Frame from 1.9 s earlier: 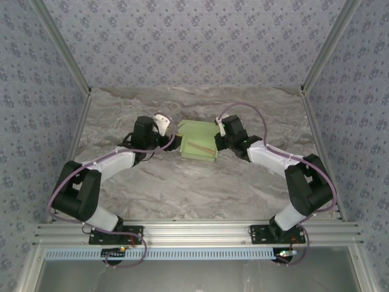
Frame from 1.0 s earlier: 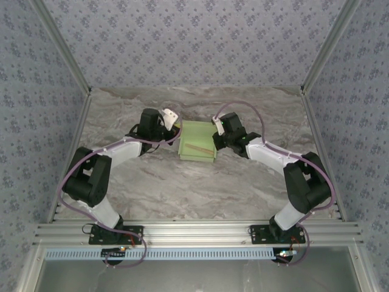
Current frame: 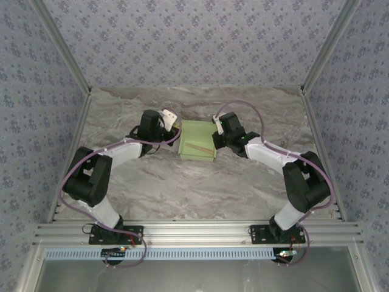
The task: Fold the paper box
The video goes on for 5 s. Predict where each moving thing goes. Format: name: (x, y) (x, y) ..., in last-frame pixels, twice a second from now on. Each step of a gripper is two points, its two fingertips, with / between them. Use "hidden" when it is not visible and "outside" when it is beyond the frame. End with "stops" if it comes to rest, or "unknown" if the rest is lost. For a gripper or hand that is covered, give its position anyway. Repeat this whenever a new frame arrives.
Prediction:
light green paper box: (198, 141) (198, 139) (199, 139) (198, 140) (199, 143) (199, 146) (199, 148) (199, 150) (198, 150) stops
robot's left gripper: (180, 130)/(181, 130) (182, 129)/(182, 129) (182, 130)/(182, 130) (180, 134)/(180, 134) (180, 139)/(180, 139) (181, 144)/(181, 144) (180, 148)/(180, 148) (180, 149)/(180, 149) (180, 150)/(180, 150) stops
robot's right gripper: (217, 135)/(218, 135) (218, 133)/(218, 133) (217, 131)/(217, 131) (214, 131)/(215, 131) (214, 134)/(214, 134) (214, 138)/(215, 138) (214, 141)/(215, 141) (214, 143)/(214, 143) (214, 147)/(216, 147) (214, 150)/(219, 150) (216, 154)/(225, 154)

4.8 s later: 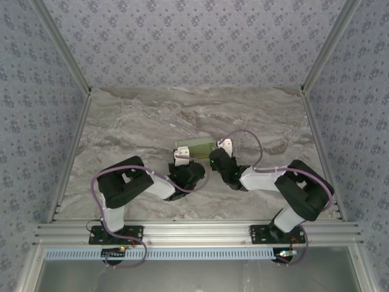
robot's left gripper: (178, 151)/(178, 151) (177, 151)/(177, 151) (177, 151)/(177, 151) (177, 151)/(177, 151) (174, 154)/(179, 153) (170, 155)/(180, 155) (162, 164)/(177, 166) (157, 153)/(172, 155) (165, 151)/(179, 153) (165, 151)/(180, 154) (165, 137)/(181, 140)
robot's right gripper: (215, 154)/(224, 154) (220, 149)/(231, 149) (211, 129)/(225, 128) (205, 137)/(218, 136) (205, 141)/(217, 140) (205, 143)/(217, 142) (205, 143)/(217, 142) (205, 143)/(217, 141) (205, 144)/(217, 142) (205, 145)/(217, 141) (204, 139)/(216, 134)

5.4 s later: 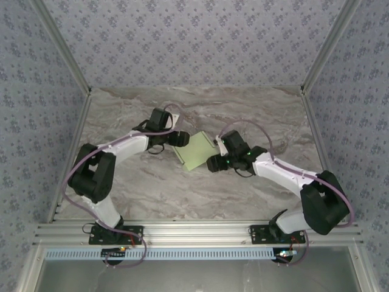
robot's left gripper: (172, 136)/(186, 138) (180, 140)/(192, 142) (178, 148)/(190, 150) (176, 146)/(186, 146) (177, 147)/(184, 146) (178, 147)/(183, 146) (181, 147)/(185, 145) (182, 147)/(186, 146) (182, 148)/(187, 146) (184, 150)/(189, 149) (186, 151)/(192, 150)
robot's right gripper: (210, 164)/(222, 160) (204, 165)/(214, 165) (208, 156)/(215, 158) (208, 154)/(211, 155) (205, 153)/(210, 155) (208, 149)/(209, 149) (209, 144)/(209, 144) (210, 143)/(210, 144) (210, 142)/(210, 142) stops

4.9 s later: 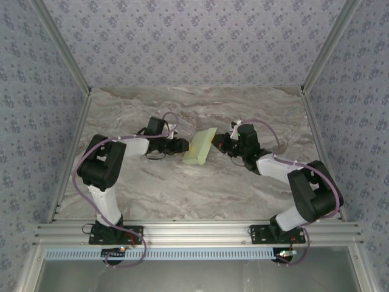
robot's left gripper: (185, 150)/(191, 149) (188, 154)/(194, 153) (171, 148)/(181, 148) (186, 154)/(200, 166) (195, 153)/(204, 161) (194, 152)/(201, 158) (186, 145)/(190, 151) (182, 145)/(184, 152) (182, 149)/(184, 156) (182, 151)/(184, 158) (182, 147)/(184, 154)
robot's right gripper: (211, 140)/(211, 140) (209, 140)/(209, 141) (208, 140)/(208, 140) (206, 139)/(207, 139) (207, 139)/(207, 139) (207, 138)/(210, 140) (215, 126)/(221, 123) (217, 136)/(222, 129) (215, 135)/(216, 130) (213, 135)/(213, 135) (213, 131)/(213, 131)

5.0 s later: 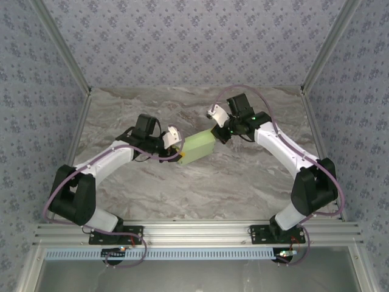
light green paper box: (197, 147) (197, 145) (197, 145) (197, 145) (197, 145) (199, 147) (201, 149) (204, 152) stops
robot's left gripper: (182, 147)/(184, 154) (182, 146)/(184, 152) (182, 146)/(184, 152) (182, 146)/(184, 152) (182, 146)/(184, 153) (186, 147)/(187, 154) (191, 150)/(192, 157) stops
robot's right gripper: (213, 131)/(214, 131) (215, 135)/(219, 129) (215, 136)/(216, 133) (214, 132)/(215, 131) (214, 132)/(214, 132) (218, 138)/(219, 138) (225, 145)/(225, 145) stops

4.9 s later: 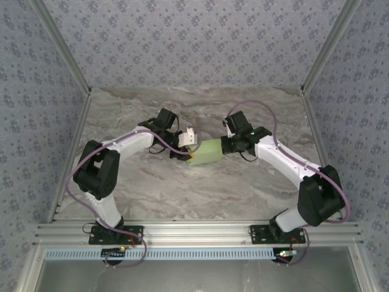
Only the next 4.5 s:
robot's left gripper: (192, 150)/(193, 156) (193, 149)/(193, 156) (193, 149)/(193, 155) (194, 149)/(194, 155) (194, 149)/(194, 156) (187, 148)/(188, 157) (184, 148)/(187, 158) (187, 148)/(191, 156) (191, 144)/(193, 148) (191, 144)/(191, 144)

